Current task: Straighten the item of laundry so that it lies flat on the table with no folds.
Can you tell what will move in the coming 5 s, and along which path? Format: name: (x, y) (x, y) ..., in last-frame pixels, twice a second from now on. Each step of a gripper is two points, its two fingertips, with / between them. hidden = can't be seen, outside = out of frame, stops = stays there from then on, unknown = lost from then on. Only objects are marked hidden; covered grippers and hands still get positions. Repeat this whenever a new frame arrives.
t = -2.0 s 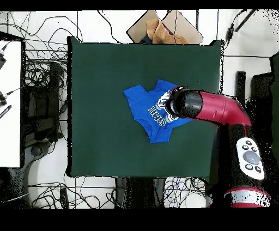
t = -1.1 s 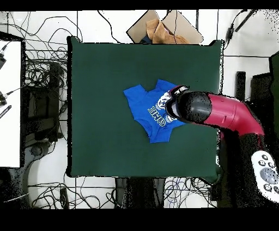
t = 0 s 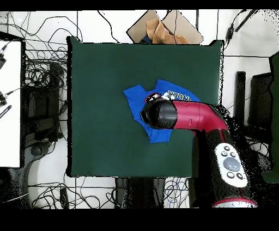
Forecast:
gripper: (158, 104)/(158, 104) (153, 110)/(153, 110) (163, 114)/(163, 114) (171, 120)/(171, 120) (171, 127)/(171, 127) (162, 128)/(162, 128) (154, 129)/(154, 129) (156, 135)/(156, 135) (159, 137)/(159, 137) (163, 137)/(163, 137) (166, 139)/(166, 139)

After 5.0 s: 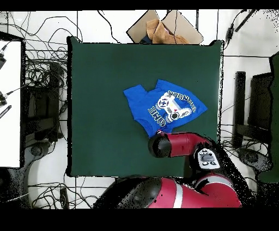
gripper: (166, 138)/(166, 138) (169, 139)/(169, 139) (166, 134)/(166, 134) (161, 129)/(161, 129) (161, 129)/(161, 129) (161, 132)/(161, 132) (164, 132)/(164, 132) (169, 131)/(169, 131) (168, 131)/(168, 131) (166, 131)/(166, 131) (163, 130)/(163, 130)

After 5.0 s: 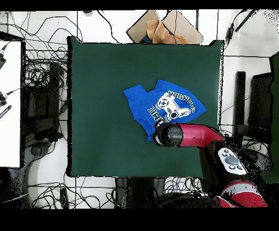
gripper: (162, 130)/(162, 130) (159, 128)/(159, 128) (155, 133)/(155, 133) (159, 140)/(159, 140) (162, 139)/(162, 139) (166, 135)/(166, 135) (170, 134)/(170, 134) (170, 132)/(170, 132) (165, 129)/(165, 129) (159, 128)/(159, 128) (157, 136)/(157, 136)

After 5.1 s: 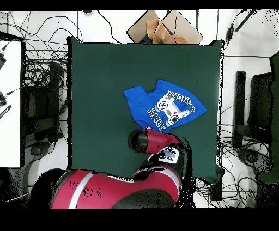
gripper: (157, 137)/(157, 137) (160, 140)/(160, 140) (161, 140)/(161, 140) (166, 144)/(166, 144) (170, 151)/(170, 151) (176, 153)/(176, 153) (178, 146)/(178, 146) (176, 139)/(176, 139) (169, 134)/(169, 134) (166, 132)/(166, 132) (165, 132)/(165, 132)

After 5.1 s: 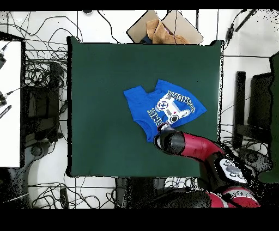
gripper: (165, 132)/(165, 132) (155, 135)/(155, 135) (153, 139)/(153, 139) (156, 142)/(156, 142) (159, 143)/(159, 143) (161, 143)/(161, 143) (165, 143)/(165, 143) (166, 141)/(166, 141) (163, 138)/(163, 138) (160, 135)/(160, 135) (159, 127)/(159, 127)

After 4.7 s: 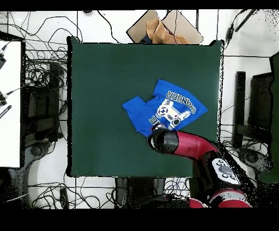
blue printed T-shirt: (163, 113) (163, 113) (163, 113) (163, 113) (163, 113) (163, 113) (163, 113) (163, 113) (163, 112) (162, 111) (157, 108)
gripper: (160, 133)/(160, 133) (159, 122)/(159, 122) (155, 111)/(155, 111) (142, 102)/(142, 102) (135, 104)/(135, 104) (139, 108)/(139, 108) (140, 107)/(140, 107) (139, 107)/(139, 107) (138, 106)/(138, 106) (136, 103)/(136, 103) (119, 90)/(119, 90)

